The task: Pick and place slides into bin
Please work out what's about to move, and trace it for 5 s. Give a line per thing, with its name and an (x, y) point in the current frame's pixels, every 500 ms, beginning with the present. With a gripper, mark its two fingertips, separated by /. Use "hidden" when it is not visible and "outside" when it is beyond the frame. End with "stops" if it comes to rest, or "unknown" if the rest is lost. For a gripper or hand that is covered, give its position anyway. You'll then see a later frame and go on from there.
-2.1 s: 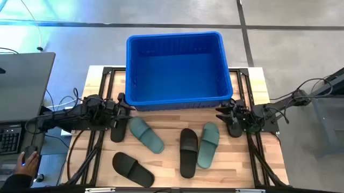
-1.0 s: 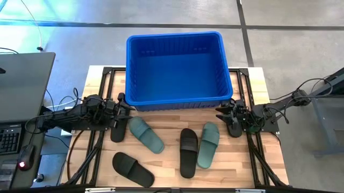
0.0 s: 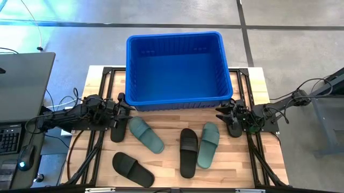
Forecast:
robot's left gripper: (135, 111)/(133, 118) (136, 108)/(134, 115) (134, 106)/(133, 113) (124, 92)/(124, 100) (141, 79)/(141, 88) (152, 70)/(151, 81) (153, 79)/(151, 89) (152, 80)/(150, 89) (152, 82)/(150, 91) (150, 85)/(148, 94) (149, 88)/(147, 96)
robot's right gripper: (215, 115)/(215, 109) (215, 115)/(215, 110) (215, 115)/(215, 110) (217, 115)/(216, 107) (234, 106)/(230, 97) (240, 89)/(236, 76) (213, 109)/(210, 97) (190, 129)/(191, 120) (199, 149)/(200, 142) (225, 128)/(230, 120) (236, 120)/(241, 113)

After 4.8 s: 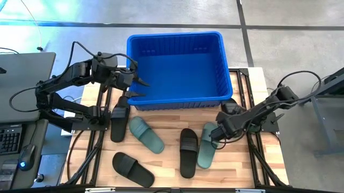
black slide: (232, 117) (232, 117) (232, 117) (232, 117) (228, 120) (218, 129) (209, 138) (194, 120) (200, 65) (204, 74) (205, 82)
robot's right gripper: (231, 124)/(235, 116) (231, 115)/(236, 108) (230, 116)/(236, 110) (228, 116)/(234, 111) (230, 115)/(235, 110) (232, 116)/(233, 115) (222, 133)/(222, 133) (195, 113)/(195, 113) (207, 53)/(207, 53) (209, 66)/(209, 66) (210, 83)/(210, 83)

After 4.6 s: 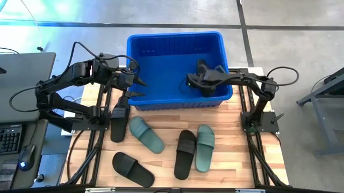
black slide: (205, 78) (206, 83) (206, 88) stops
robot's left gripper: (148, 87)/(147, 95) (148, 87)/(147, 95) (148, 87)/(147, 95) (150, 87)/(148, 95) (151, 89)/(149, 97) (151, 88)/(150, 96) (152, 87)/(151, 95) (146, 96)/(144, 103) (131, 127)/(127, 133) (128, 149)/(129, 156) (124, 163)/(126, 170)
robot's right gripper: (210, 73)/(210, 73) (209, 83)/(209, 83) (210, 84)/(212, 83) (203, 76)/(207, 73) (182, 76)/(186, 72) (183, 129)/(184, 123) (181, 160)/(180, 154) (183, 157)/(182, 152) (185, 151)/(185, 146) (184, 146)/(183, 141) (183, 144)/(183, 139)

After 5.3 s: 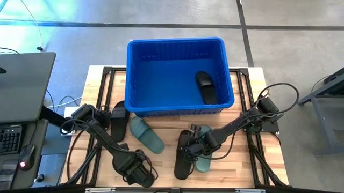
black slide: (133, 169) (133, 169) (133, 169) (133, 169) (131, 168) (129, 166) (127, 165) (128, 169) (135, 175) (162, 143) (173, 117)
robot's left gripper: (126, 163)/(128, 170) (130, 165)/(133, 172) (129, 166)/(133, 172) (127, 167)/(132, 172) (120, 164)/(125, 169) (118, 162)/(123, 166) (116, 160)/(121, 164) (120, 165)/(120, 165) (130, 169)/(130, 169) (164, 136)/(164, 136) (169, 74)/(169, 74)
robot's right gripper: (182, 145)/(183, 140) (182, 146)/(183, 141) (183, 147)/(183, 142) (183, 147)/(183, 142) (183, 147)/(183, 142) (183, 147)/(183, 142) (183, 147)/(183, 142) (183, 147)/(183, 142) (183, 145)/(183, 140) (185, 148)/(186, 143) (191, 145)/(194, 141)

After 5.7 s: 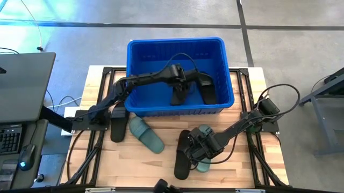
black slide: (185, 155) (185, 155) (185, 155) (185, 155) (185, 155) (185, 155) (185, 155) (185, 155) (184, 156) (182, 159) (179, 161)
green slide: (205, 148) (205, 148) (205, 148) (205, 148) (205, 148) (205, 145) (205, 144) (205, 143) (205, 139) (202, 147) (200, 159)
robot's left gripper: (180, 80)/(180, 81) (184, 83)/(184, 85) (186, 84)/(189, 89) (192, 86)/(194, 91) (195, 98)/(194, 104) (187, 120)/(185, 126) (184, 126)/(182, 132) (184, 124)/(182, 131) (185, 125)/(183, 132) (184, 128)/(182, 135) (183, 129)/(181, 136)
robot's right gripper: (190, 143)/(194, 139) (190, 143)/(194, 139) (192, 147)/(196, 144) (202, 148)/(205, 145) (204, 148)/(207, 144) (205, 146)/(207, 142) (205, 148)/(207, 143) (206, 141)/(208, 137) (204, 133)/(205, 130) (203, 139)/(204, 139) (206, 150)/(206, 150)

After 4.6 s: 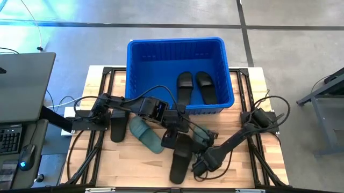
green slide: (201, 148) (200, 161) (190, 155) (177, 110) (170, 76) (170, 83) (171, 84) stops
robot's left gripper: (184, 128)/(182, 135) (182, 128)/(180, 135) (172, 101)/(171, 109) (155, 80)/(156, 88) (151, 76)/(152, 84) (151, 77)/(152, 85) (149, 75)/(150, 83) (149, 77)/(150, 85) (146, 96)/(145, 104) (151, 133)/(151, 140) (141, 141)/(143, 147)
robot's right gripper: (203, 142)/(203, 142) (205, 151)/(205, 151) (193, 143)/(193, 143) (182, 100)/(182, 100) (174, 69)/(174, 69) (171, 76)/(171, 76) (166, 83)/(168, 80) (163, 86)/(164, 82) (174, 85)/(175, 80) (183, 86)/(186, 81) (188, 92)/(190, 87)

